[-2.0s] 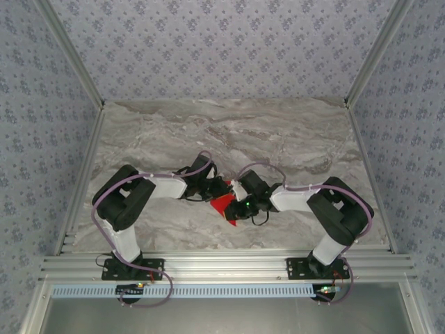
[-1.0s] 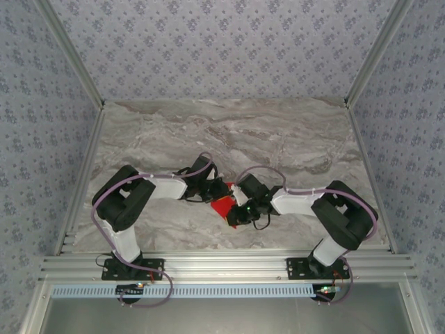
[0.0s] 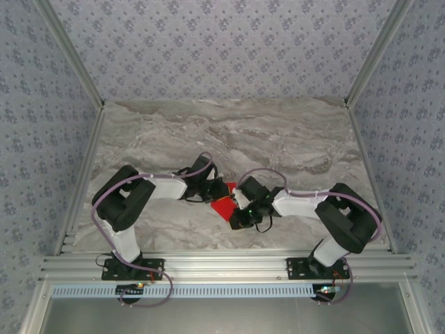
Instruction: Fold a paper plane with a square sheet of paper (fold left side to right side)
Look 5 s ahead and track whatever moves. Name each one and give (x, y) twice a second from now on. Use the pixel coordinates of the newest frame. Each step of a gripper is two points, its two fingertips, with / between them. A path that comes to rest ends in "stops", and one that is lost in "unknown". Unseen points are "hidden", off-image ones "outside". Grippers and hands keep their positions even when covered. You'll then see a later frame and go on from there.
robot's left gripper: (226, 195)/(228, 194) (226, 195)/(228, 194) (226, 195)/(228, 194) (223, 194)/(226, 193) (227, 201)/(229, 201) (224, 197)/(226, 196) (214, 178)/(216, 178) (201, 165)/(206, 162) (212, 190)/(220, 187) (221, 188)/(228, 185) (229, 181)/(229, 181)
robot's right gripper: (232, 228)/(233, 228) (233, 227)/(235, 227) (233, 220)/(233, 220) (234, 220)/(234, 220) (234, 220)/(234, 220) (234, 221)/(234, 221) (235, 222)/(235, 222) (231, 219)/(235, 218) (237, 194)/(248, 191) (252, 196)/(265, 194) (249, 198)/(263, 200)

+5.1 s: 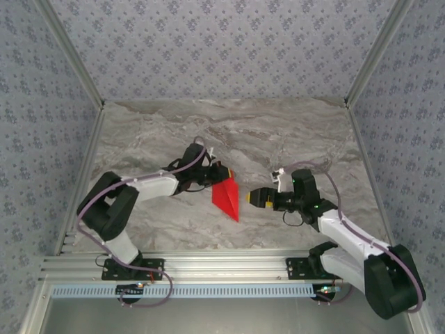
red paper sheet: (226, 196) (230, 173) (233, 173) (243, 174) (240, 186) (234, 202) (236, 202) (238, 202) (239, 201) stops
robot's left gripper: (230, 175)/(230, 175) (232, 153)/(232, 153) (231, 156)/(234, 154) (186, 163)/(200, 160) (162, 175)/(178, 171) (160, 180)/(177, 173) (193, 187)/(206, 181) (222, 191)/(232, 187) (232, 187)/(233, 186) stops
robot's right gripper: (246, 198)/(259, 200) (234, 190)/(240, 193) (232, 183)/(232, 183) (245, 186)/(245, 185) (248, 189)/(248, 188) (237, 216)/(243, 204) (229, 202)/(249, 188) (251, 187)/(269, 188) (253, 185)/(267, 185) (250, 186)/(259, 189) (244, 187)/(248, 190)

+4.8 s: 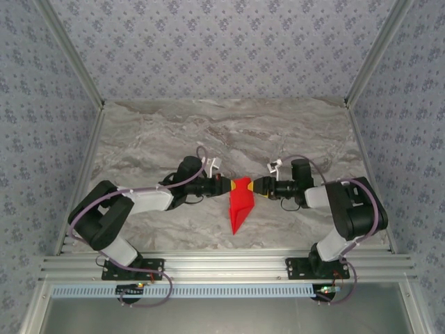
red paper sheet: (241, 201) (241, 202) (241, 201) (241, 201) (241, 202) (241, 203) (241, 205) (241, 205) (245, 204) (250, 202) (254, 200)
robot's left gripper: (234, 186)/(234, 186) (233, 186)/(233, 186) (229, 189)/(230, 189) (217, 187)/(229, 190) (232, 214)/(246, 224) (235, 210)/(249, 220) (237, 212)/(248, 220) (240, 215)/(246, 220) (242, 217)/(244, 218) (247, 210)/(248, 211) (252, 209)/(253, 209)
robot's right gripper: (247, 187)/(253, 190) (246, 189)/(246, 189) (246, 190)/(246, 190) (249, 188)/(250, 188) (249, 189)/(249, 189) (250, 191)/(250, 191) (249, 192)/(249, 193) (249, 193)/(249, 193) (248, 189)/(253, 192) (262, 179)/(275, 188) (255, 179)/(267, 191)

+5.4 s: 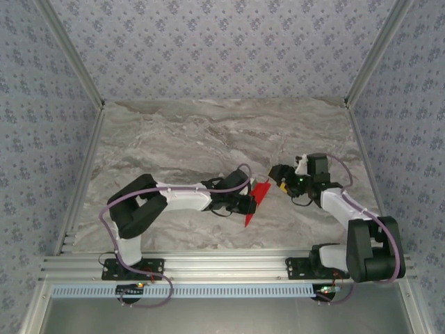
red paper sheet: (257, 199) (257, 197) (257, 196) (253, 195) (250, 195) (249, 195) (249, 194) stops
robot's left gripper: (253, 209)/(254, 209) (254, 207)/(255, 207) (254, 207)/(255, 207) (253, 205)/(253, 205) (249, 205)/(250, 205) (249, 205)/(249, 205) (248, 205)/(250, 205) (245, 201)/(252, 201) (238, 193)/(247, 191) (243, 193)/(246, 193) (244, 190)/(244, 190)
robot's right gripper: (267, 174)/(276, 184) (269, 190)/(269, 190) (265, 189)/(265, 189) (261, 188)/(262, 188) (259, 186)/(261, 187) (254, 190)/(260, 193) (250, 189)/(256, 192) stops

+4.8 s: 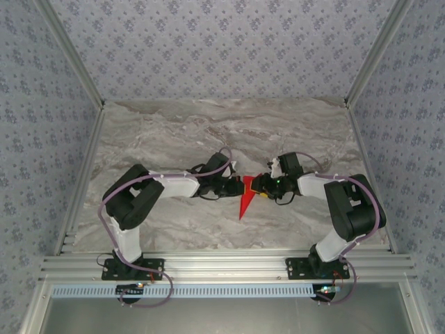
robot's left gripper: (244, 191)/(244, 191) (243, 191)/(243, 191) (243, 191)/(243, 191) (244, 191)/(244, 191) (247, 190)/(247, 190) (246, 190)/(246, 190) (246, 190)/(246, 190) (245, 190)/(245, 190) (245, 190)/(245, 190) (240, 186)/(244, 185) (253, 198)/(256, 198)
robot's right gripper: (250, 189)/(256, 192) (250, 188)/(257, 192) (253, 183)/(260, 187) (252, 181)/(259, 185) (251, 180)/(260, 185) (252, 179)/(260, 184) (250, 177)/(254, 179) (250, 179)/(253, 181) (252, 182)/(255, 183) stops

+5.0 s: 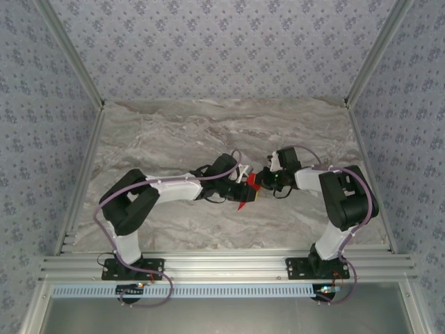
robot's left gripper: (253, 198)/(256, 198) (251, 201)/(254, 201) (249, 203)/(252, 203) stops
robot's right gripper: (254, 183)/(255, 183) (254, 183)/(255, 183) (254, 183)/(255, 183) (254, 183)/(255, 183) (255, 183)/(255, 184) (247, 194)/(247, 194) (248, 194)/(249, 194) (255, 188)/(256, 188) (262, 183)/(262, 183) (267, 178)/(267, 178) (273, 172)/(273, 172)

